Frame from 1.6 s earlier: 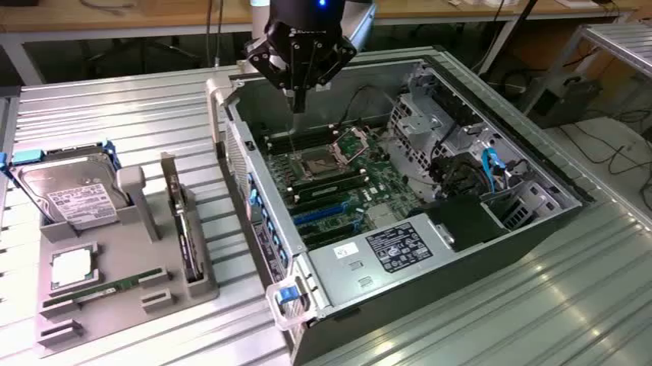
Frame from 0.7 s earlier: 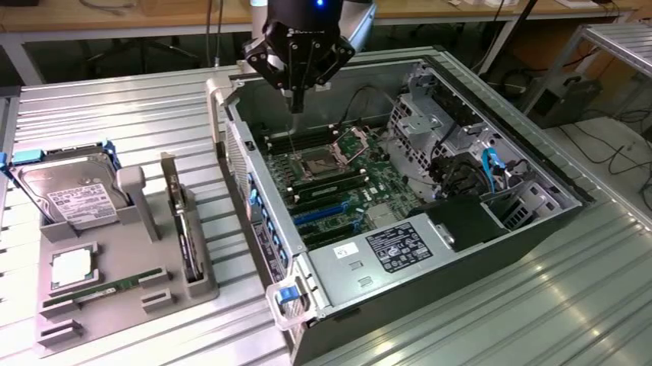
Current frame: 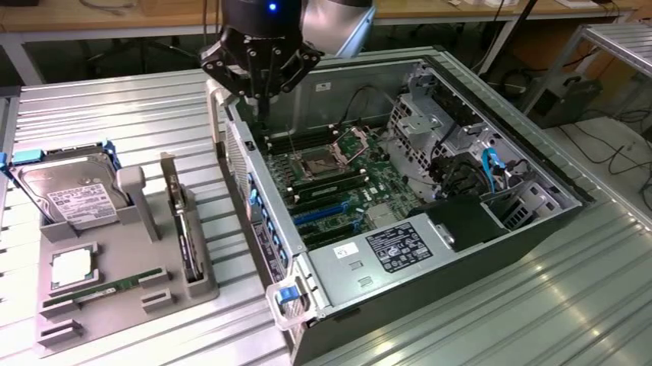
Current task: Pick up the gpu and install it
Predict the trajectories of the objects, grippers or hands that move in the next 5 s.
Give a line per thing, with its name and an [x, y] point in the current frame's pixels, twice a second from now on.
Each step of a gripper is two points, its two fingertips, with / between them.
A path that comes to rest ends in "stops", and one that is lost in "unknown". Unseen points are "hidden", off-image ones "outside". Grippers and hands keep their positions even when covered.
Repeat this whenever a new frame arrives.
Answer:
gripper: [259, 119]/[258, 119] [241, 125]/[240, 126] [214, 138]/[213, 138] [199, 148]/[198, 148] [187, 157]/[187, 157] [176, 166]/[176, 166] [162, 177]/[161, 177] [161, 178]/[161, 178] [161, 178]/[161, 178] [161, 178]/[161, 178] [174, 177]/[150, 182]

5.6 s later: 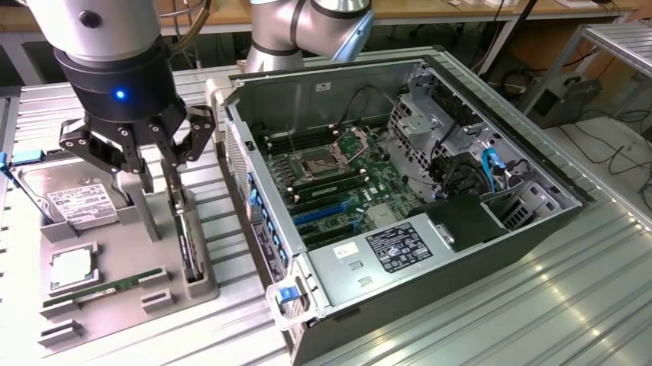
gripper: [178, 185]/[154, 190] [180, 191]/[157, 196] [182, 196]/[159, 201] [184, 204]/[162, 209] [187, 209]/[164, 214] [191, 215]/[169, 220] [192, 220]/[171, 225] [193, 224]/[173, 229] [194, 227]/[174, 232] stops

